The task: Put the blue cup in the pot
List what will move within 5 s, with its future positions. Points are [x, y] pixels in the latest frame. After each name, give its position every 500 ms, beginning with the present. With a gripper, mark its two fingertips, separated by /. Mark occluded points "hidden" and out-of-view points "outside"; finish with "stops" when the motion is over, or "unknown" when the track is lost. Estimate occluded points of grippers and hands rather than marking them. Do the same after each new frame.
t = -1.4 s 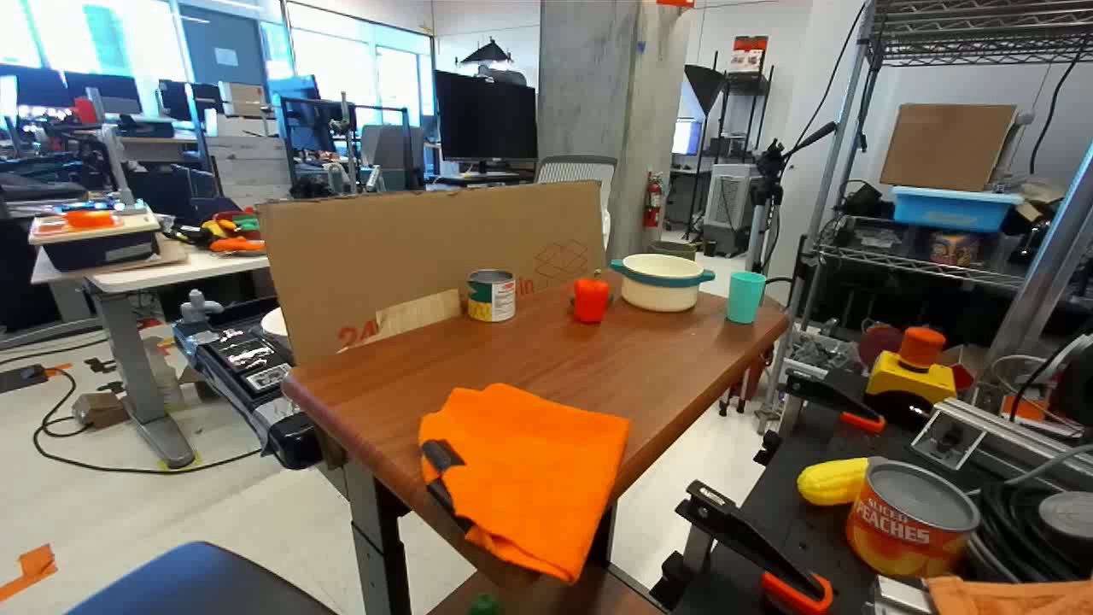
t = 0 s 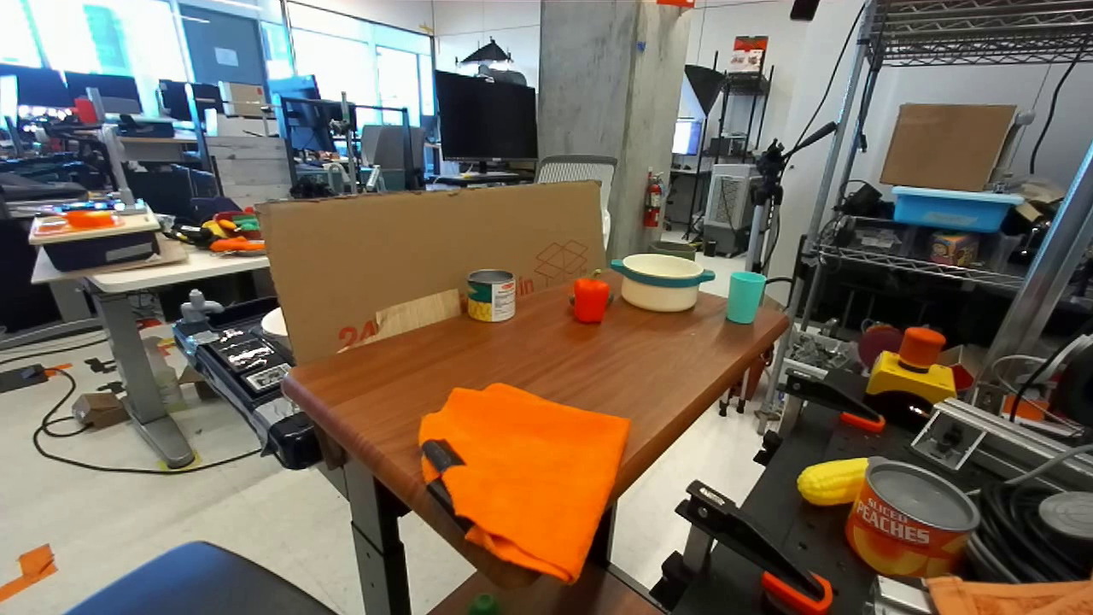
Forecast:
teal plastic cup: [745, 297] [745, 297] [745, 297] [745, 297] [745, 297] [745, 297] [746, 296] [731, 242] [702, 174] [683, 211] [665, 248]
gripper: [802, 21]/outside [768, 159]/[743, 159] [760, 209]/[733, 220] [756, 241]/[730, 259] [758, 263]/[734, 284] [763, 275]/[747, 294] [760, 280]/[751, 291] [750, 225]/[742, 232] [722, 162]/[711, 165] [675, 192]/[664, 197] [667, 236]/[657, 242]

